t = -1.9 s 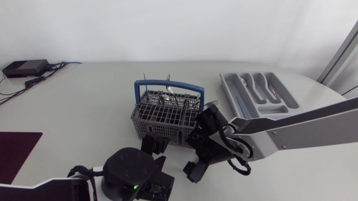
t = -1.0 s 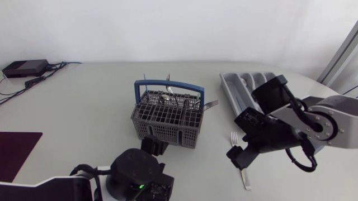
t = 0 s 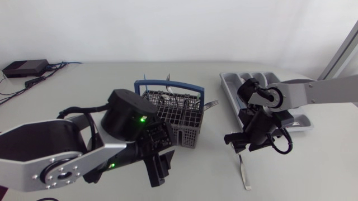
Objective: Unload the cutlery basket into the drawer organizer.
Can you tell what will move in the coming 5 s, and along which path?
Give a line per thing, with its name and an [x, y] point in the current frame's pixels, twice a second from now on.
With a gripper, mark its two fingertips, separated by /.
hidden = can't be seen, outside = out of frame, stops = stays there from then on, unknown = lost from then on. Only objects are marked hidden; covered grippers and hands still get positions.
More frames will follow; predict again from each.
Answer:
metal fork: [241, 160] [241, 160] [241, 160] [244, 154] [267, 127] [276, 106] [281, 92] [274, 86] [263, 88] [258, 89] [258, 89]
robot's left gripper: [165, 129]/[173, 159] [163, 123]/[173, 152] [162, 123]/[172, 152] [161, 122]/[172, 151] [161, 121]/[172, 150] [160, 122]/[171, 151] [160, 122]/[171, 151] [158, 120]/[169, 148] [156, 118]/[167, 146] [155, 117]/[167, 145] [157, 114]/[169, 143]
robot's right gripper: [236, 153]/[250, 152] [237, 155]/[246, 154] [236, 154]/[240, 153] [239, 152]/[240, 152] [268, 115]/[269, 115] [275, 98]/[275, 98] [281, 86]/[282, 86] [273, 77]/[274, 77] [265, 85]/[266, 84] [257, 82]/[273, 78] [251, 82]/[270, 79]

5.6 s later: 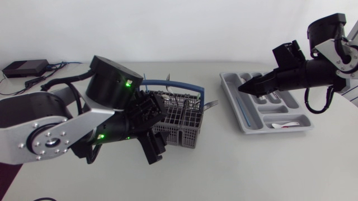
metal fork: [199, 113] [199, 113] [199, 113] [199, 114] [199, 114] [204, 115] [206, 114] [209, 113] [217, 105] [224, 93] [224, 89]
gray cutlery basket with blue handle: [168, 117] [168, 117] [168, 117] [168, 117] [168, 117] [174, 118] stops
robot's left gripper: [158, 113]/[170, 141] [160, 113]/[171, 139] [160, 112]/[171, 139] [161, 111]/[172, 138] [168, 108]/[179, 134] [174, 110]/[184, 136] [179, 111]/[189, 137] [180, 114]/[190, 139] [181, 116]/[190, 141] [193, 89]/[207, 118] [204, 90]/[218, 120]
robot's right gripper: [237, 90]/[251, 85] [225, 95]/[238, 95] [212, 98]/[229, 105] [207, 99]/[215, 103] [207, 106]/[210, 108] [211, 107]/[211, 107] [214, 104]/[214, 104] [217, 101]/[217, 101] [229, 90]/[229, 90] [240, 77]/[240, 77] [241, 69]/[241, 69]

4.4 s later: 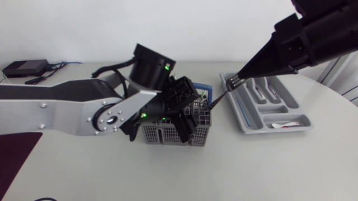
metal fork: [224, 94] [223, 90] [228, 85] [227, 88] [226, 89] [226, 89] [209, 99] [210, 103] [208, 94] stops
robot's left gripper: [188, 96]/[201, 123] [202, 91]/[217, 121] [207, 98]/[215, 114] [211, 104]/[216, 113] [212, 107]/[216, 115] [213, 109]/[216, 115] [214, 111]/[217, 118] [211, 113]/[214, 118] [208, 110]/[211, 116] stops
robot's right gripper: [238, 78]/[238, 78] [241, 71]/[241, 71] [249, 63]/[249, 63] [248, 65]/[248, 65] [247, 67]/[247, 67] [246, 67]/[248, 72] [249, 64]/[251, 71] [256, 79]/[258, 84] [251, 96]/[255, 96] [213, 109]/[221, 105] [208, 104]/[217, 101]

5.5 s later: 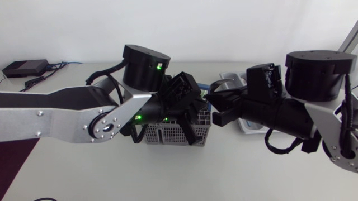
metal fork: [210, 95] [232, 90] [255, 85] [274, 81] [277, 76] [277, 75] [273, 79] [270, 81] [270, 85] [271, 88] [271, 90]
robot's left gripper: [205, 108]/[208, 113] [205, 108]/[208, 113] [199, 88]/[212, 110] [190, 82]/[208, 109] [186, 82]/[203, 108] stops
robot's right gripper: [206, 97]/[209, 95] [209, 95]/[209, 95] [232, 93]/[232, 93] [274, 77]/[275, 77] [279, 71]/[279, 71] [277, 76]/[277, 76] [270, 81]/[270, 81] [266, 84]/[266, 84] [264, 85]/[264, 85] [263, 90]/[265, 90] [263, 86]/[274, 86]

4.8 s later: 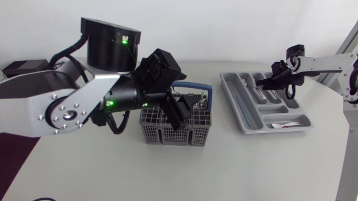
gray cutlery basket with blue handle: [176, 117] [176, 117] [176, 117] [175, 117] [175, 117] [182, 119] [184, 121] stops
green plastic utensil: [201, 101] [201, 101] [201, 101] [201, 101] [201, 103] [207, 122] [207, 130] [206, 132] [204, 133] stops
robot's left gripper: [186, 81]/[203, 109] [182, 82]/[199, 110] [152, 106]/[162, 129] [145, 139]/[147, 145] [144, 134]/[146, 138] [152, 119]/[153, 123] [151, 110]/[153, 114] [157, 114]/[159, 117] [157, 107]/[159, 110] [152, 105]/[154, 109] [154, 113]/[156, 117]
robot's right gripper: [263, 90]/[266, 90] [258, 76]/[273, 75] [227, 87]/[240, 85] [213, 86]/[214, 86] [206, 93]/[206, 93] [202, 113]/[202, 113] [210, 120]/[210, 120] [219, 132]/[219, 132] [212, 136]/[212, 136] [222, 130]/[227, 122] [211, 137]/[215, 122]

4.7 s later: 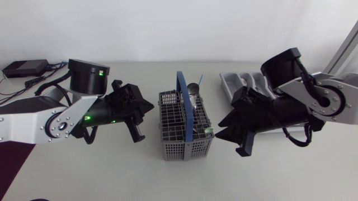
robot's left gripper: [153, 110]/[155, 115] [155, 116]/[157, 121] [155, 118]/[157, 124] [169, 118]/[171, 125] [201, 138]/[202, 144] [211, 132]/[210, 143] [207, 125]/[206, 140] [204, 128]/[202, 143] [205, 133]/[204, 139] [205, 136]/[205, 140] [208, 127]/[207, 131]
robot's right gripper: [215, 138]/[219, 127] [210, 137]/[214, 121] [208, 132]/[210, 120] [212, 129]/[215, 113] [230, 146]/[236, 127] [232, 155]/[238, 134] [234, 159]/[239, 137] [235, 161]/[241, 139] [236, 162]/[242, 141] [237, 163]/[243, 141] [239, 161]/[246, 139]

